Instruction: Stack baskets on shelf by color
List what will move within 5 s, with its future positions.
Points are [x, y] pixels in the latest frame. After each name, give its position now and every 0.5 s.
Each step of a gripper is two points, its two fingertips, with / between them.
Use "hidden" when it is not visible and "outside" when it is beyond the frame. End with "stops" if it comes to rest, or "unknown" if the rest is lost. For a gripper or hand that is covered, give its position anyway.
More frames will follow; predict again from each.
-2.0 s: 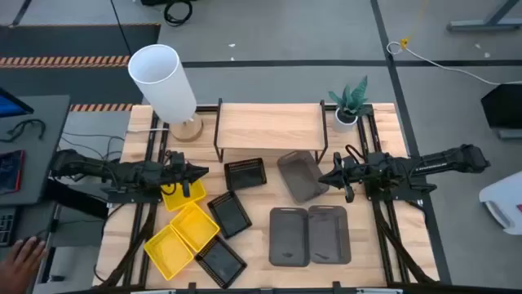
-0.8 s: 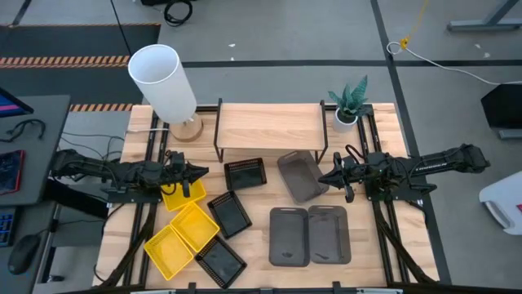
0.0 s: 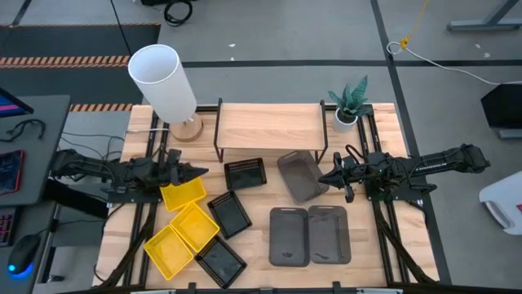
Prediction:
yellow basket: [183, 192] [183, 192] [183, 192] [183, 192] [183, 192] [183, 192] [183, 192] [182, 192] [180, 193] [182, 195] [188, 179]
robot's left gripper: [208, 172]/[208, 172] [204, 174]/[205, 175] [193, 188]/[198, 191] [189, 173]/[194, 178] [190, 168]/[192, 174] [194, 176]/[195, 182] [206, 183]/[203, 189] [204, 183]/[200, 188] [203, 184]/[199, 189] [200, 185]/[200, 185] [202, 171]/[202, 171]
robot's right gripper: [318, 180]/[318, 180] [319, 178]/[319, 178] [319, 174]/[319, 173] [317, 170]/[317, 170] stops

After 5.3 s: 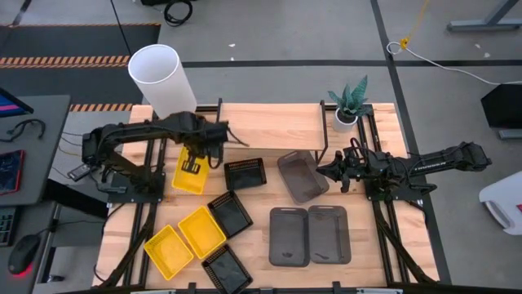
yellow basket: [192, 170] [202, 173] [213, 177] [207, 199] [204, 230] [199, 235] [195, 237] stops
robot's left gripper: [203, 153]/[203, 153] [230, 136]/[230, 136] [228, 141]/[228, 141] [205, 181]/[205, 181] [197, 211]/[197, 211] [188, 216]/[188, 216] [190, 214]/[190, 214] [186, 214]/[188, 218] [175, 224]/[178, 232] [173, 241]/[174, 247] [186, 228]/[188, 233]

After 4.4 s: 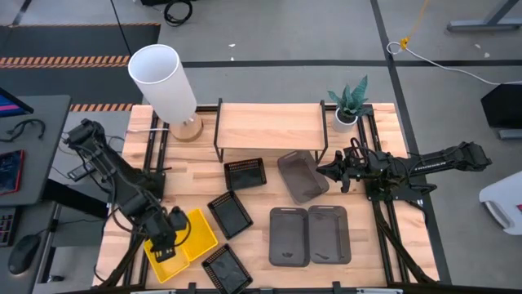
yellow basket: [194, 235] [194, 234] [193, 229] [188, 204] [188, 200] [187, 197] stops
yellow basket: [194, 236] [194, 235] [193, 229] [188, 205] [188, 201] [187, 198] stops
yellow basket: [166, 255] [166, 255] [166, 255] [166, 255] [166, 255] [166, 255] [166, 255] [166, 255] [171, 251] [176, 246] [185, 225]
robot's left gripper: [170, 243]/[171, 249] [186, 229]/[188, 235] [188, 216]/[190, 220] [185, 188]/[187, 192] [195, 203]/[195, 206] [180, 234]/[180, 242] [180, 239]/[177, 248] [183, 241]/[179, 247] [182, 243]/[182, 244] [179, 236]/[179, 237] [179, 214]/[180, 215]

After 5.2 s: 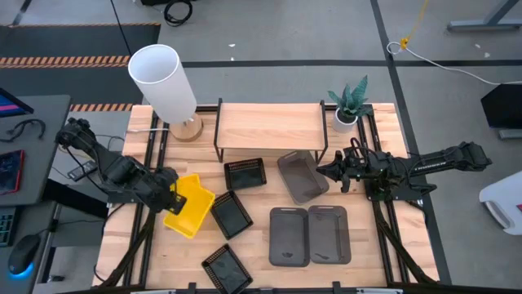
yellow basket: [189, 212] [177, 193] [180, 189] [184, 191] [187, 193] [190, 195] [191, 196] stops
robot's left gripper: [178, 206]/[178, 206] [163, 194]/[164, 194] [166, 192]/[167, 192] [171, 196]/[172, 196] [176, 198]/[178, 197] [169, 200]/[178, 200] [171, 198]/[174, 198] [177, 200]/[178, 200] [178, 199]/[180, 199] [179, 189]/[188, 195] [209, 217]/[213, 223]

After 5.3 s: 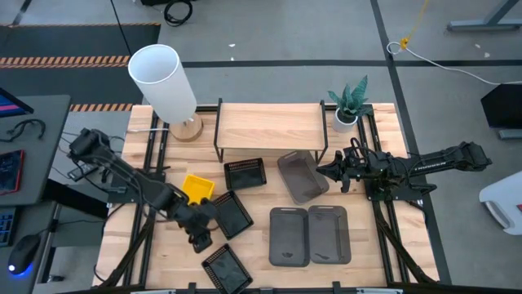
black basket: [227, 270] [227, 270] [227, 270] [227, 270] [226, 269] [220, 268] [218, 263] [225, 235] [226, 216] [220, 212] [221, 211]
robot's left gripper: [208, 235]/[211, 242] [211, 243]/[216, 254] [217, 247]/[222, 257] [216, 245]/[221, 254] [215, 244]/[219, 251] [216, 246]/[216, 247] [212, 248]/[212, 248] [222, 213]/[222, 213] [225, 189]/[225, 190] [217, 192]/[217, 192] [216, 190]/[216, 190]

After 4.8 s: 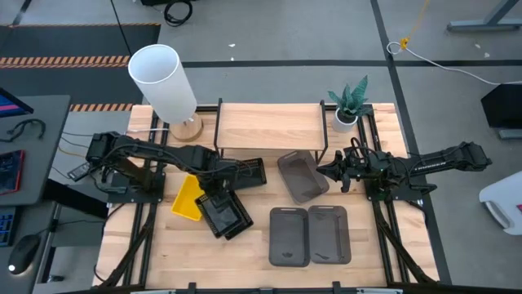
black basket: [219, 212] [223, 211] [227, 213] [231, 218] [234, 222] stops
black basket: [230, 215] [230, 215] [230, 215] [232, 219] [235, 222] stops
robot's left gripper: [214, 191]/[214, 192] [219, 190]/[219, 191] [222, 191]/[222, 191] [225, 195]/[225, 195] [226, 203]/[229, 207] [232, 189]/[237, 196] [228, 191]/[230, 197] [228, 185]/[230, 191] [249, 185]/[250, 191] [249, 180]/[251, 190] [246, 186]/[247, 190]

